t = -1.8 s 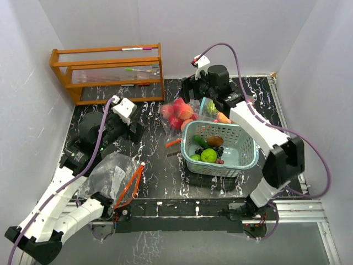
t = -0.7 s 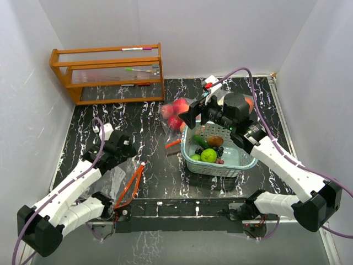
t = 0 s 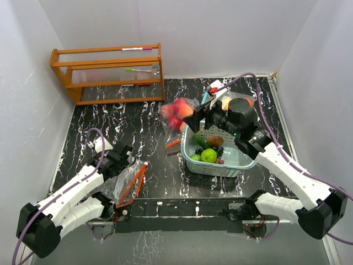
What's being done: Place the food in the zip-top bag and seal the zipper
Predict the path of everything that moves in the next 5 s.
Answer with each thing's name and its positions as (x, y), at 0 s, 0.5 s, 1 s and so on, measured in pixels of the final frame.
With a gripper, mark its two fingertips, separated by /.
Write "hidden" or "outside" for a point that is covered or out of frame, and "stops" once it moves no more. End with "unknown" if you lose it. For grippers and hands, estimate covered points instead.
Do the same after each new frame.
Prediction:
clear zip-top bag with orange zipper: (116, 181) (125, 162) (134, 143) (140, 127) (139, 126) (144, 129) (161, 131) (162, 132) (162, 132) (155, 128) (148, 126)
robot's left gripper: (116, 166)/(121, 162) (128, 151)/(128, 151) (132, 124)/(133, 123) (132, 116)/(132, 116) (132, 113)/(132, 113) (131, 113)/(132, 113) (130, 117)/(148, 119) (146, 127)/(160, 129) (154, 136)/(157, 136) (140, 128)/(140, 128) (127, 124)/(127, 124)
robot's right gripper: (183, 117)/(198, 107) (183, 119)/(197, 108) (179, 132)/(190, 122) (160, 139)/(172, 131) (153, 133)/(165, 127) (157, 129)/(158, 128) (166, 118)/(167, 117) (162, 118)/(163, 117) (161, 119)/(162, 118) (172, 117)/(173, 116) (172, 128)/(181, 125)

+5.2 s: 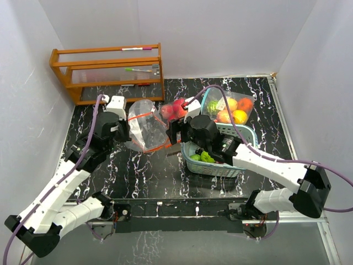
clear zip-top bag with orange zipper: (147, 126) (139, 130) (138, 134) (142, 135) (149, 135) (153, 135) (149, 137) (149, 134) (150, 129) (150, 126) (150, 124)
large green round fruit: (208, 156) (208, 156) (208, 156) (208, 156) (210, 136) (170, 136) (163, 139) (160, 139) (159, 138) (158, 136) (158, 134)
robot's left gripper: (128, 126)/(128, 126) (128, 128)/(128, 128) (128, 133)/(129, 133) (133, 133)/(133, 133) (142, 133)/(143, 133) (151, 130)/(151, 130) (150, 128)/(151, 128) (149, 128)/(150, 128) (146, 127)/(146, 127) (148, 120)/(149, 120) (148, 118)/(149, 118)
robot's right gripper: (167, 131)/(183, 124) (188, 128)/(207, 124) (201, 154)/(222, 155) (204, 154)/(214, 155) (201, 130)/(215, 130) (161, 135)/(171, 131) (155, 133)/(169, 129) (154, 127)/(172, 122) (189, 133)/(210, 132) (174, 136)/(191, 133) (171, 136)/(173, 135)

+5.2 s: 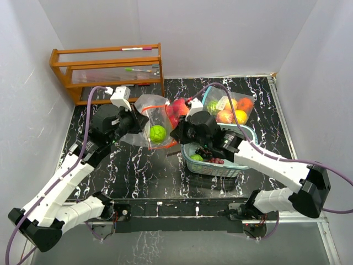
clear zip-top bag with orange zipper: (151, 124) (149, 127) (149, 128) (151, 134) (145, 136) (144, 140) (145, 141) (145, 141) (146, 141) stops
large green round fruit: (158, 134) (149, 141) (147, 143) (149, 151) (136, 151) (133, 155) (134, 155) (135, 155) (136, 155) stops
black grape bunch: (210, 152) (210, 152) (210, 152) (210, 152) (210, 152) (210, 152) (210, 152) (209, 152) (207, 143) (202, 128) (178, 135)
robot's left gripper: (148, 118)/(148, 118) (134, 129)/(134, 129) (124, 124)/(124, 124) (137, 133)/(137, 133) (133, 128)/(133, 128) (133, 136)/(133, 136) (134, 136)/(134, 136) (134, 136)/(134, 136) (134, 135)/(135, 135) (138, 135)/(138, 135) (141, 133)/(141, 133)
robot's right gripper: (171, 133)/(172, 133) (166, 121)/(168, 121) (178, 121)/(179, 121) (162, 137)/(170, 134) (174, 126)/(192, 118) (191, 149)/(212, 146) (205, 149)/(225, 150) (203, 149)/(220, 152) (211, 144)/(213, 144) (209, 120)/(211, 120) (181, 130)/(182, 129)

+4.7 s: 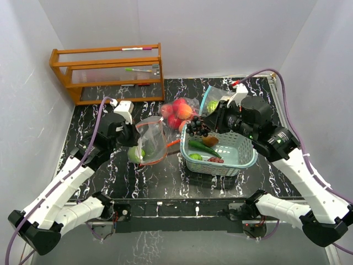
clear zip-top bag with orange zipper: (147, 141) (149, 140) (151, 139) (146, 148) (146, 149) (147, 149) stops
black grape bunch: (198, 126) (169, 139) (159, 145) (149, 155) (149, 156) (150, 156) (150, 156) (150, 156) (150, 156) (151, 156) (153, 157)
robot's left gripper: (139, 134)/(139, 134) (142, 133)/(142, 133) (143, 133)/(143, 133) (143, 134)/(143, 134) (144, 135)/(144, 135) stops
robot's right gripper: (203, 120)/(205, 119) (170, 132)/(172, 131) (155, 138)/(161, 135) (154, 131)/(168, 124) (187, 140)/(208, 138) (204, 141)/(223, 145) (202, 143)/(216, 147) (212, 138)/(214, 139) (212, 124)/(217, 125) (204, 138)/(221, 142) (208, 143)/(224, 150)

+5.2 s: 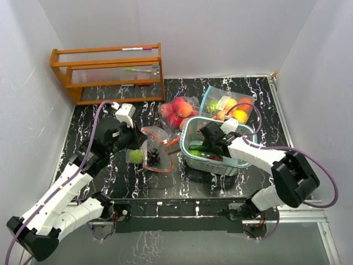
brown halved fruit with pale face: hidden hidden (215, 126) (191, 132) (164, 152) (160, 151) (159, 153) (158, 156) stops
red grape bunch: (215, 159) hidden (218, 155) (218, 155) hidden hidden hidden (220, 153) (220, 153) hidden hidden
light blue plastic basket: (218, 146) (220, 142) (221, 142) (221, 142) (222, 141) stops
small green bumpy fruit: (195, 155) (197, 152) (197, 152) (198, 151) hidden hidden hidden (201, 149) stops
dark green cucumber: (206, 150) (208, 147) (208, 147) (208, 147) hidden hidden hidden (210, 144) stops
robot's right gripper: (210, 143)/(224, 149) (212, 145)/(221, 149) (211, 131)/(220, 135) (192, 130)/(200, 129) (165, 159)/(170, 154) (159, 158)/(166, 154) (155, 158)/(170, 149) (178, 134)/(198, 130) (210, 141)/(229, 144) (217, 151)/(236, 154) (217, 157)/(227, 158)

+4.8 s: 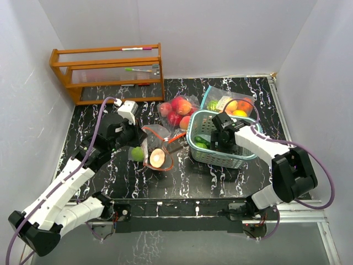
brown halved fruit with pale face: (157, 158) (157, 158) (157, 158) (158, 158) (161, 154) (163, 150) (164, 146) (162, 150) stops
red grape bunch: hidden (216, 137) (216, 123) (203, 124) (174, 148) (166, 142) (159, 136) (159, 144) (159, 148) stops
small green bumpy fruit: (201, 148) (201, 143) (203, 146) (219, 146) (215, 151) hidden hidden hidden hidden (214, 151) (214, 151)
robot's left gripper: (146, 134)/(147, 134) (146, 134)/(146, 134) (146, 134)/(146, 134) (148, 132)/(148, 132) (151, 129)/(151, 129) (151, 127)/(152, 127) (151, 128)/(151, 128) (149, 130)/(149, 130) stops
robot's right gripper: (215, 155)/(233, 156) (219, 154)/(222, 155) (222, 124)/(226, 124) (210, 123)/(212, 122) (180, 144)/(181, 142) (166, 145)/(168, 143) (163, 135)/(165, 134) (147, 137)/(160, 132) (165, 133)/(182, 126) (200, 136)/(222, 138) (205, 145)/(225, 148)

